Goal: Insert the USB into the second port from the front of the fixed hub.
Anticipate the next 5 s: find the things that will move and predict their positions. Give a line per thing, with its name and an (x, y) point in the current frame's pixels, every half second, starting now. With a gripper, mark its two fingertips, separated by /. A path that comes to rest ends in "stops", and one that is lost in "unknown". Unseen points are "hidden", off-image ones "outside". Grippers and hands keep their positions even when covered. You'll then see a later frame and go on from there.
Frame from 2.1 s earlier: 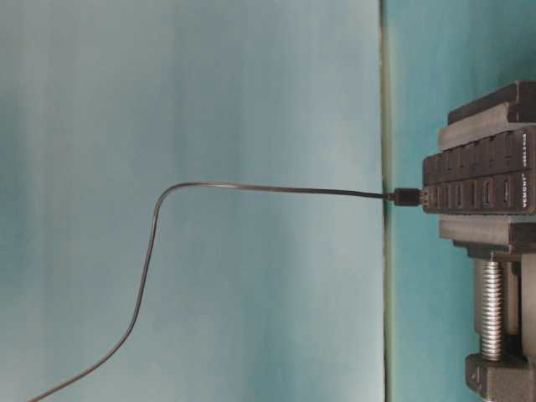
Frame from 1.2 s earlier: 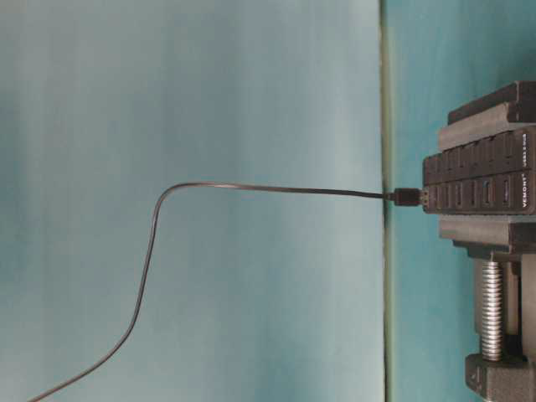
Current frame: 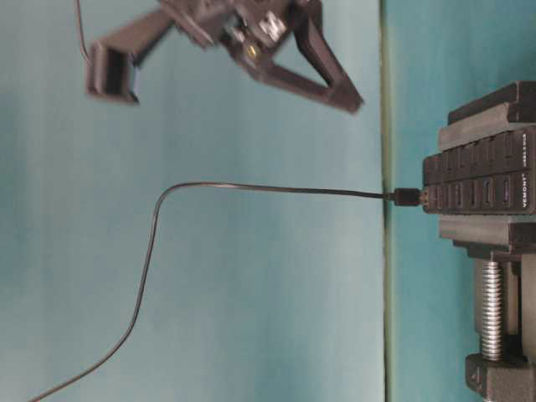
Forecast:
black USB plug with cable: (409, 197) (409, 197) (409, 197) (409, 197) (409, 197) (409, 197) (409, 198) (408, 198) (369, 199) (333, 200) (366, 198)
black robot gripper: (358, 107)/(355, 106) (381, 159)/(378, 159) (374, 167)/(372, 167) (388, 187)/(382, 184) (402, 208)/(394, 202) (412, 206)/(402, 201) (409, 205)/(404, 203) (403, 206)/(401, 204) (362, 208)/(360, 205) (323, 210)/(321, 207) (355, 209)/(353, 205)

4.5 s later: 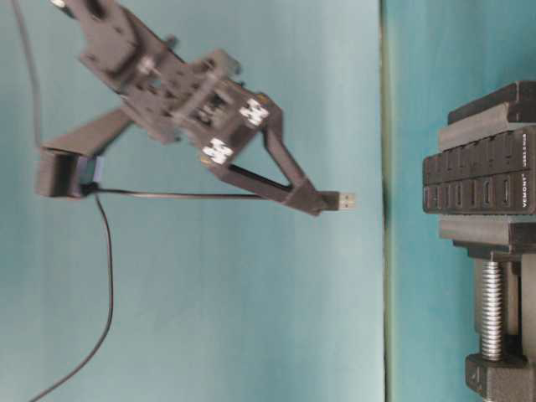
black USB plug with cable: (332, 200) (365, 198) (399, 196) (423, 194) (445, 193) (463, 191) (466, 193) (469, 193) stops
black robot gripper: (322, 210)/(320, 207) (354, 209)/(352, 205) (386, 207)/(384, 204) (413, 206)/(410, 203) (437, 205)/(434, 202) (458, 204)/(455, 201) (462, 206)/(459, 203) (466, 207)/(463, 203) (476, 207)/(472, 203) (479, 207)/(474, 203) (498, 202)/(481, 200)

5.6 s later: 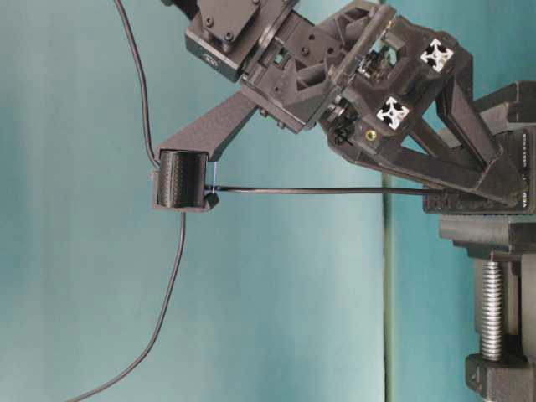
black robot gripper: (521, 196)/(489, 196) (441, 152)/(414, 155) (394, 108)/(370, 117) (355, 75)/(337, 91) (341, 59)/(325, 79) (343, 58)/(327, 78) (350, 56)/(333, 78) (358, 57)/(340, 79) (359, 57)/(341, 79) (367, 57)/(347, 79) (372, 57)/(352, 78)

